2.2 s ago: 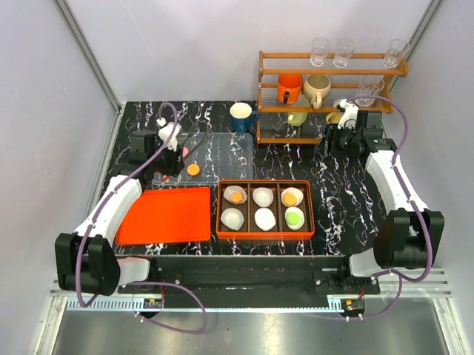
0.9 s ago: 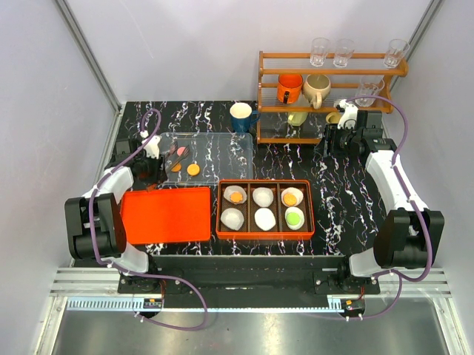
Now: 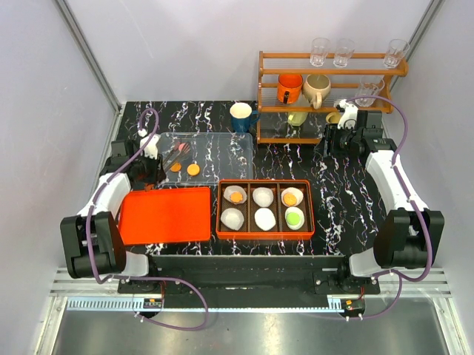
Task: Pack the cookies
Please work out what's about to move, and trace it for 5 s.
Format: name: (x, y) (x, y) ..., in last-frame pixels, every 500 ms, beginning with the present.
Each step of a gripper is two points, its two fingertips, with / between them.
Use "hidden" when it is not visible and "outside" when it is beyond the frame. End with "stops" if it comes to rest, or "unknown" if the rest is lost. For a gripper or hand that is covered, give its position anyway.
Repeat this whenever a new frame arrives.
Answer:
metal tongs: (169, 162) (197, 167) (224, 181) (234, 195) (235, 198) (236, 198) (224, 183) (194, 167) (176, 169) (177, 176) (177, 178)
pink round cookie: (183, 148) (218, 154) (249, 172) (261, 190) (261, 195) (262, 199) stops
robot's left gripper: (160, 175)/(165, 176) (183, 174)/(187, 177) (213, 192)/(216, 197) (218, 201)/(220, 206) (218, 204)/(221, 209) (219, 203)/(223, 211) (213, 190)/(218, 199) (174, 175)/(183, 180) (161, 182)/(170, 186) (164, 188)/(173, 193) (162, 189)/(170, 193)

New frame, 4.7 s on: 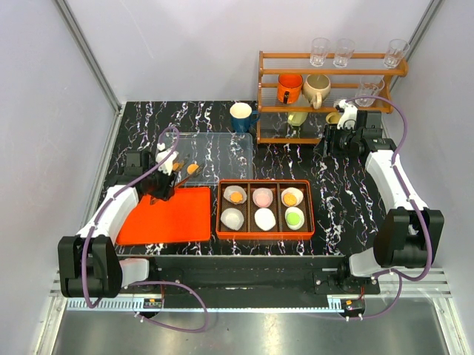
metal tongs: (177, 177) (176, 179) (176, 183) (177, 183) (188, 171) (221, 196) (233, 211) (237, 214) stops
yellow round cookie: (193, 169) (192, 169) (192, 169) (193, 169) (209, 158) (250, 190) (262, 209) (264, 214) (264, 215) (264, 217) (264, 219)
robot's left gripper: (164, 188)/(173, 193) (161, 190)/(170, 194) (162, 195)/(169, 198) (164, 195)/(169, 197) (171, 182)/(175, 186) (201, 201)/(203, 207) (217, 214)/(218, 220) (219, 215)/(220, 222) stops

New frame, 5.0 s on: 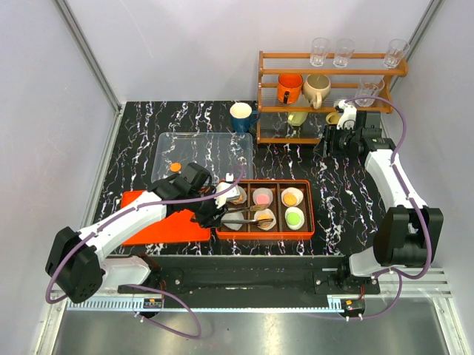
metal tongs: (238, 216) (235, 209) (229, 196) (217, 182) (199, 171) (184, 164) (167, 161) (156, 161) (152, 161) (155, 166) (158, 174)
robot's left gripper: (218, 216)/(221, 225) (216, 211)/(219, 220) (211, 202)/(215, 211) (198, 190)/(204, 198) (182, 182)/(190, 188) (169, 179)/(177, 184) (154, 177)/(163, 180) (143, 176)/(153, 178) (139, 176)/(149, 178) (141, 179)/(150, 181) (146, 188)/(155, 190)

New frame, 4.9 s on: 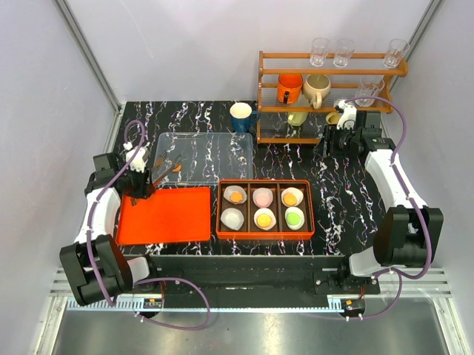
metal tongs: (158, 173) (158, 179) (159, 180) (161, 181) (161, 182) (161, 182) (162, 178) (176, 178) (196, 198) (197, 216) (197, 222)
small orange cookie: (176, 167) (175, 166) (175, 166) (175, 166) (175, 166) (176, 167) (178, 165) (198, 164) (227, 190) (230, 211) (230, 219)
robot's left gripper: (145, 188)/(154, 190) (147, 192)/(155, 194) (147, 194)/(155, 196) (149, 197)/(156, 199) (150, 197)/(156, 198) (150, 196)/(155, 198) (150, 191)/(155, 193) (162, 190)/(167, 194) (183, 208)/(186, 213) (180, 220)/(182, 226) (179, 225)/(181, 231)

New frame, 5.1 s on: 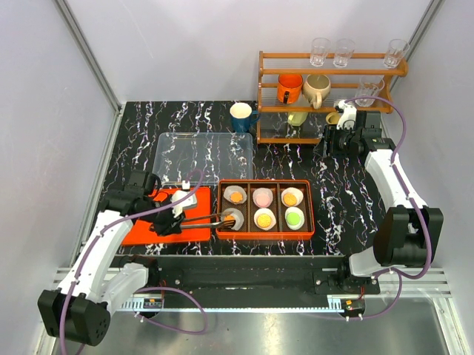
metal tongs: (197, 223) (198, 221) (199, 220) (200, 219) (200, 202) (190, 177) (184, 162) stops
robot's left gripper: (180, 225)/(181, 231) (182, 224)/(183, 230) (182, 221)/(185, 230) (182, 221)/(185, 230) (183, 211)/(186, 218) (173, 187)/(179, 192) (170, 172)/(177, 176) (167, 172)/(176, 176) (165, 170)/(177, 176) (158, 164)/(173, 170) (119, 177)/(137, 183)
robot's right gripper: (315, 151)/(325, 151) (315, 151)/(325, 151) (315, 151)/(325, 151) (315, 151)/(325, 151) (315, 151)/(325, 151) (315, 151)/(325, 151) (315, 151)/(325, 151) (314, 152)/(324, 151) (314, 152)/(324, 151) (313, 152)/(323, 152) (281, 149)/(290, 144)

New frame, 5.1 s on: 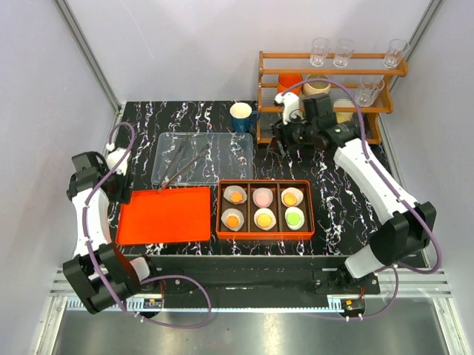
flat orange lid: (164, 216) (164, 216) (164, 216) (164, 216) (163, 219) (160, 226) (166, 235) (165, 228) (161, 216) (161, 213) (162, 212)
robot's left gripper: (111, 191)/(130, 196) (111, 212)/(129, 216) (117, 218)/(132, 221) (116, 220)/(127, 222) (118, 220)/(121, 220) (115, 219)/(115, 219) (123, 227)/(123, 227) (118, 214)/(118, 214) (114, 203)/(114, 203) (115, 199)/(115, 199) (116, 197)/(116, 197)
robot's right gripper: (269, 150)/(278, 143) (239, 164)/(246, 156) (229, 170)/(236, 162) (230, 172)/(236, 164) (230, 172)/(236, 164) (230, 172)/(237, 164) (233, 177)/(240, 170) (231, 179)/(238, 171) (206, 182)/(212, 172) (186, 194)/(192, 179) (187, 199)/(191, 183)

